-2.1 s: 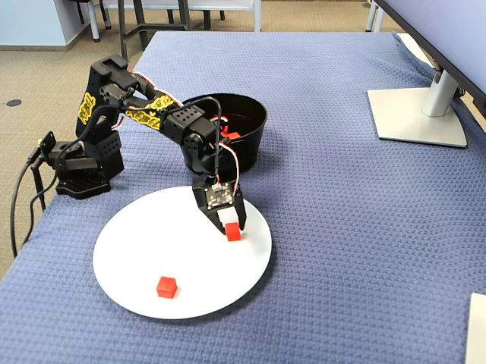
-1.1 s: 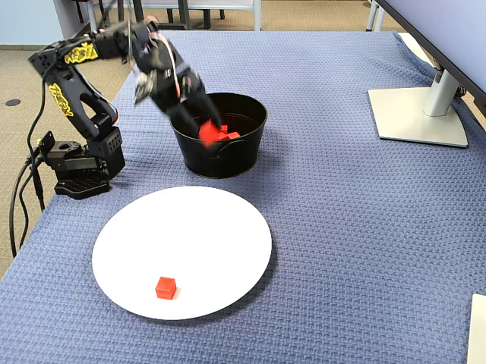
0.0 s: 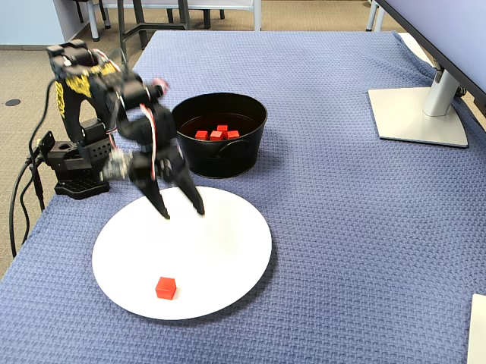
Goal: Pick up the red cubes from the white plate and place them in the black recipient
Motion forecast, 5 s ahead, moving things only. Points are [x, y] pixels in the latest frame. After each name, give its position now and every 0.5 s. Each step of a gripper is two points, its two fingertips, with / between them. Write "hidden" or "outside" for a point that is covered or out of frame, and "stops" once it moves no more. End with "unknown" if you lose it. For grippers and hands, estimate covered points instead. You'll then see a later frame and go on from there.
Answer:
red cube: [166, 288] [166, 288] [166, 288] [166, 288] [166, 288] [166, 288] [158, 273] [187, 195] [211, 133] hidden hidden
gripper: [172, 221]/[193, 219] [170, 262]/[193, 266] [157, 272]/[180, 279] [162, 282]/[184, 286] [160, 288]/[185, 289] [161, 294]/[181, 294] [158, 277]/[161, 278] [196, 155]/[199, 154] [198, 114]/[222, 96] [188, 137]/[212, 123] [193, 187]/[218, 183]

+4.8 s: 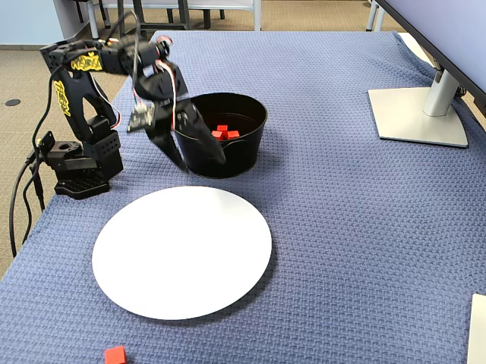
red cube: [115, 357] [115, 357] [115, 357] [115, 354] [113, 349] [112, 343] [136, 251] [170, 146] [183, 105] hidden hidden
gripper: [191, 172]/[215, 166] [168, 220]/[191, 220] [96, 304]/[129, 302] [90, 358]/[126, 352] outside outside [124, 254]/[128, 253] [180, 141]/[183, 140] [179, 106]/[181, 104] [197, 102]/[200, 99] [188, 105]/[202, 94]

